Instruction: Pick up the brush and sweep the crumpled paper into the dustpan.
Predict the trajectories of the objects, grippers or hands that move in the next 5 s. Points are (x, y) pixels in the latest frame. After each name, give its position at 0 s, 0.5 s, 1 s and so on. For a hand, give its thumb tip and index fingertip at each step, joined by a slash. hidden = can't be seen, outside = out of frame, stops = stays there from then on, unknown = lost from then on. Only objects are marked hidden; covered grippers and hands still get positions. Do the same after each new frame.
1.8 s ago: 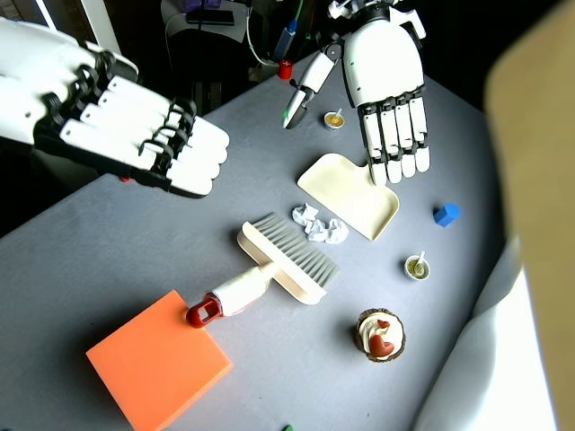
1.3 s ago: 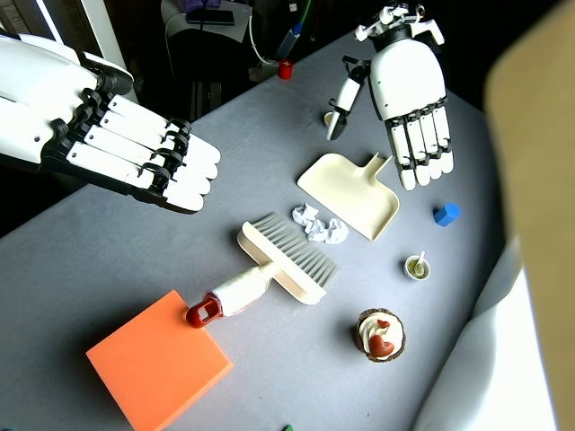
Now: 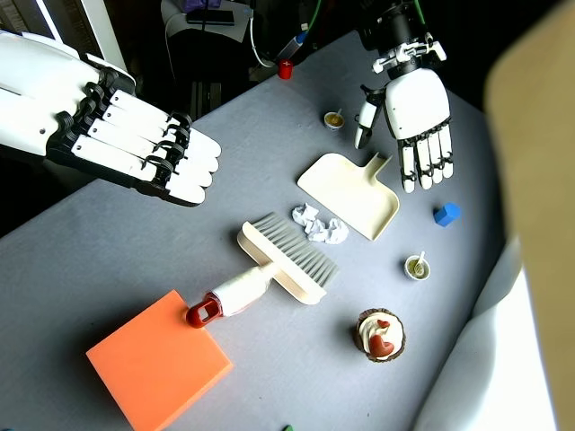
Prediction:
cream dustpan: (350, 193) (350, 193) (350, 193) (350, 193) (352, 193) (346, 187) (342, 186) (341, 197) (355, 198) (355, 203) (355, 208)
left robot hand: (135, 112)/(218, 149) (135, 112)/(217, 149) (135, 112)/(217, 149) (135, 112)/(217, 147) (135, 112)/(217, 147) (137, 112)/(218, 147) (139, 135)/(231, 145) (142, 169)/(241, 153) (151, 215)/(262, 171) (176, 245)/(287, 222) (202, 274)/(311, 273)
right robot hand: (358, 146)/(409, 190) (358, 149)/(406, 191) (358, 152)/(402, 192) (356, 154)/(399, 193) (370, 160)/(397, 189) (370, 159)/(391, 181) (369, 160)/(389, 181) (372, 171)/(391, 191) (386, 170)/(405, 189) (387, 173)/(406, 192) (387, 176)/(407, 195)

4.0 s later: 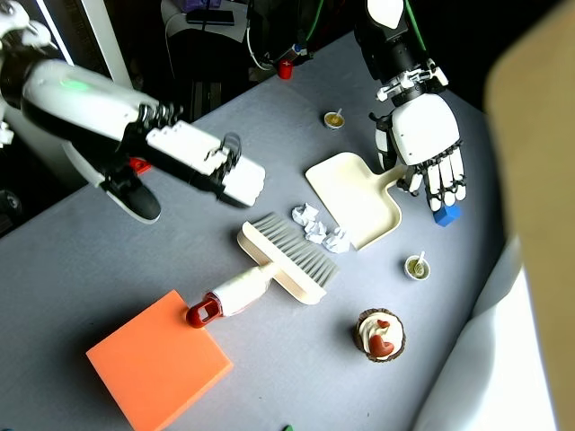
hand brush with red-tipped handle: (270, 268) (270, 268) (270, 268) (270, 268) (270, 268) (270, 268) (268, 268) (270, 271) (275, 274) (270, 271) (258, 282)
cream dustpan: (355, 198) (355, 203) (355, 208) (355, 210) stops
orange foam block: (159, 362) (159, 362) (159, 362) (159, 362) (159, 362) (159, 362) (150, 356) (140, 350) (147, 358) (151, 362) (135, 372)
left robot hand: (151, 215)/(262, 171) (176, 245)/(287, 222) (202, 274)/(311, 273) (216, 289)/(317, 298) (222, 294)/(311, 307) (228, 299)/(305, 315) (227, 296)/(268, 319) (227, 294)/(243, 312) (232, 301)/(247, 315) (230, 303)/(248, 312) (225, 309)/(245, 322)

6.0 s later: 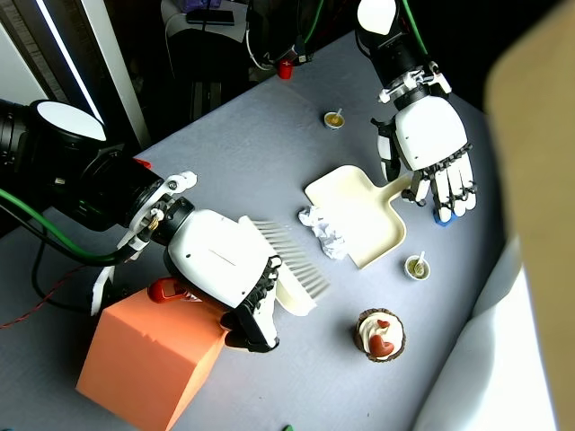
hand brush with red-tipped handle: (254, 272) (251, 269) (247, 267) (234, 263) (244, 260) (274, 223) (291, 227) (303, 222) (313, 220) (334, 209) (335, 204)
orange foam block: (152, 357) (168, 341) (184, 325) (176, 332) stops
left robot hand: (225, 296)/(249, 314) (225, 290)/(243, 306) (225, 283)/(238, 297) (221, 274)/(230, 293) (235, 272)/(253, 292) (264, 244)/(277, 251) (275, 255)/(291, 260) (287, 251)/(304, 253) (298, 249)/(315, 250) (321, 235)/(338, 235) (325, 228)/(341, 229)

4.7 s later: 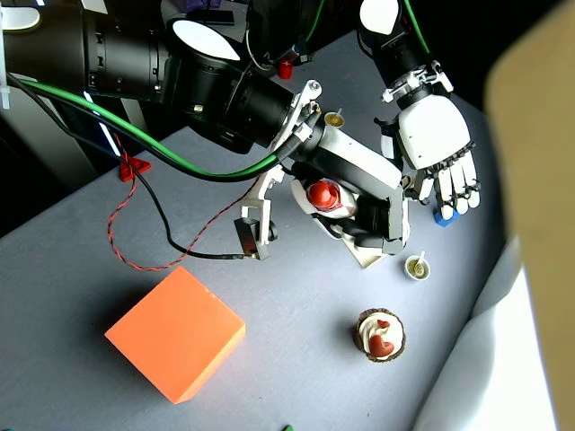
hand brush with red-tipped handle: (342, 205) (335, 205) (330, 209) (324, 213) (328, 212) (333, 212) (316, 211) (289, 213) (279, 215) (281, 214) (269, 230)
left robot hand: (331, 229)/(347, 229) (324, 233)/(341, 233) (317, 240)/(335, 239) (313, 239)/(330, 238) (317, 239)/(334, 238) (322, 239)/(338, 237) (301, 228)/(318, 233) (268, 223)/(282, 236) (256, 223)/(268, 238) (257, 222)/(269, 236) (253, 223)/(277, 244)
right robot hand: (394, 179)/(413, 197) (391, 180)/(410, 198) (390, 181)/(409, 198) (389, 181)/(408, 199) (389, 181)/(407, 199) (388, 181)/(407, 199) (388, 182)/(406, 200) (388, 182)/(407, 200) (389, 182)/(408, 200) (389, 183)/(409, 201) (381, 183)/(407, 208)

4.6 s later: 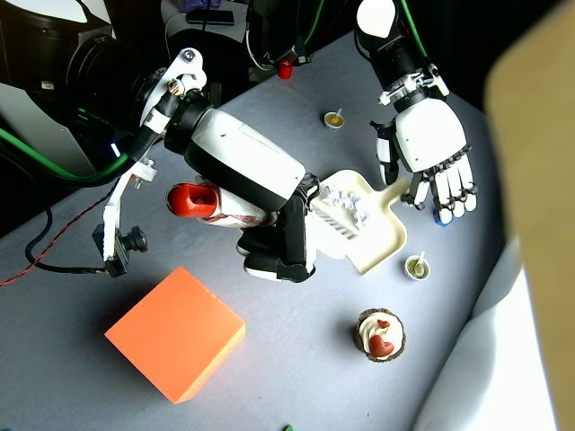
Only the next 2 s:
hand brush with red-tipped handle: (281, 214) (266, 234) (251, 253) (244, 261) (244, 261)
left robot hand: (258, 222)/(270, 236) (252, 224)/(279, 246) (247, 226)/(288, 256) (214, 217)/(263, 247) (147, 203)/(207, 241)
right robot hand: (389, 183)/(409, 201) (379, 184)/(407, 210) (369, 184)/(404, 219) (354, 185)/(392, 223) (348, 183)/(393, 225)

